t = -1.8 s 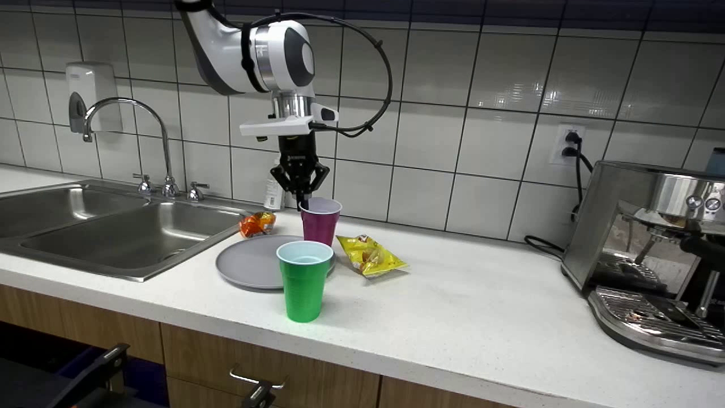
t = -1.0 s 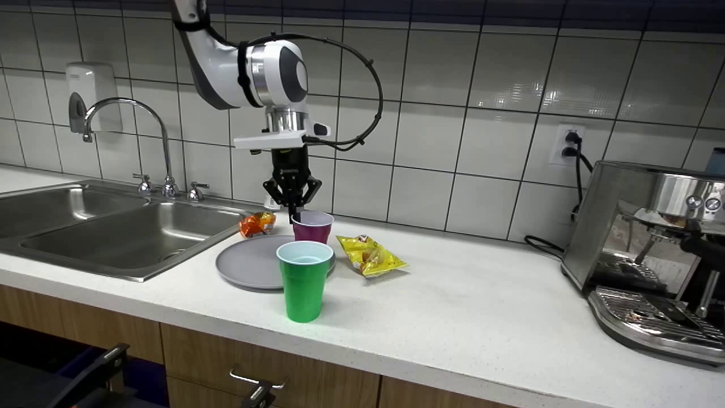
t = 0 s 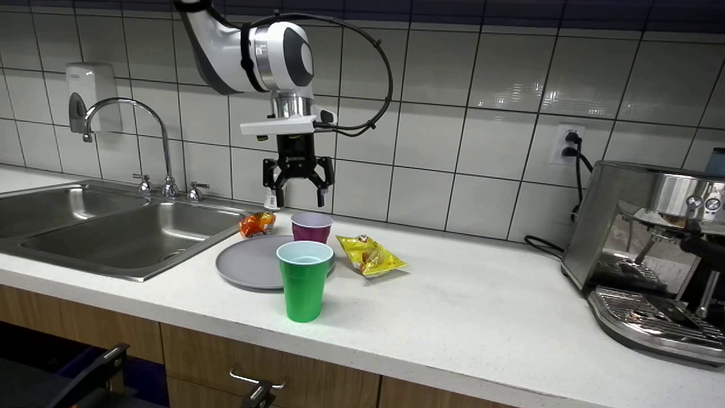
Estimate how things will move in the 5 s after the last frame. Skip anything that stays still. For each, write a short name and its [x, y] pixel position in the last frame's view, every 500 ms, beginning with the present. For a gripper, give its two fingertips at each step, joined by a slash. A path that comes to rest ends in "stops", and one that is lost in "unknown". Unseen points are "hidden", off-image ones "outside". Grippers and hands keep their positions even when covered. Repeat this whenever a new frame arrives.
gripper: [320, 207]/[283, 208] [325, 200]/[285, 201] [325, 201]/[285, 201] [325, 201]/[285, 201] [325, 201]/[285, 201] [325, 200]/[285, 200] [320, 197]/[280, 197] [314, 202]/[271, 201] [309, 211]/[266, 210] [306, 220]/[263, 218] [302, 229]/[258, 225]

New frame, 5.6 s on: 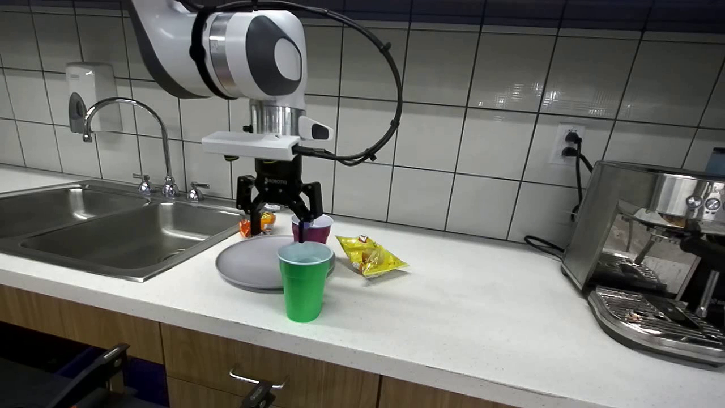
green plastic cup: [304, 280] [304, 280] [304, 280] [301, 277] [300, 276] [293, 270] [278, 259] [268, 253] [262, 244] [259, 233] [258, 231]
gripper: [302, 240]/[257, 235] [300, 249]/[255, 243] [296, 253]/[258, 248] [283, 256]/[270, 255] [280, 254]/[277, 254] [277, 248]/[274, 247] [260, 237]/[257, 237] [248, 231]/[245, 231] [244, 224]/[241, 224] [238, 213]/[236, 213] [241, 211]/[238, 211]

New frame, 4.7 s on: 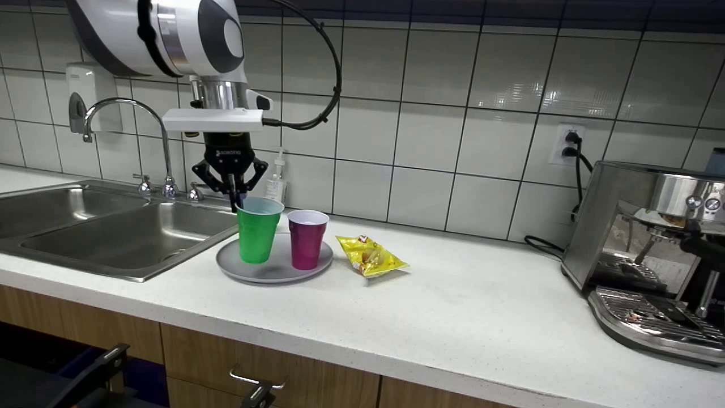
green plastic cup: [258, 230] [257, 231] [256, 232] [255, 233] [254, 238] [253, 240] stops
gripper: [239, 211]/[237, 211] [240, 212]/[237, 212] [236, 213]/[234, 214] [237, 216]/[234, 217] [236, 222]/[233, 222] [235, 224]/[233, 224] [237, 224]/[233, 225] [247, 219]/[220, 225] [256, 198]/[212, 207] [262, 176]/[219, 184] [273, 180]/[229, 184]

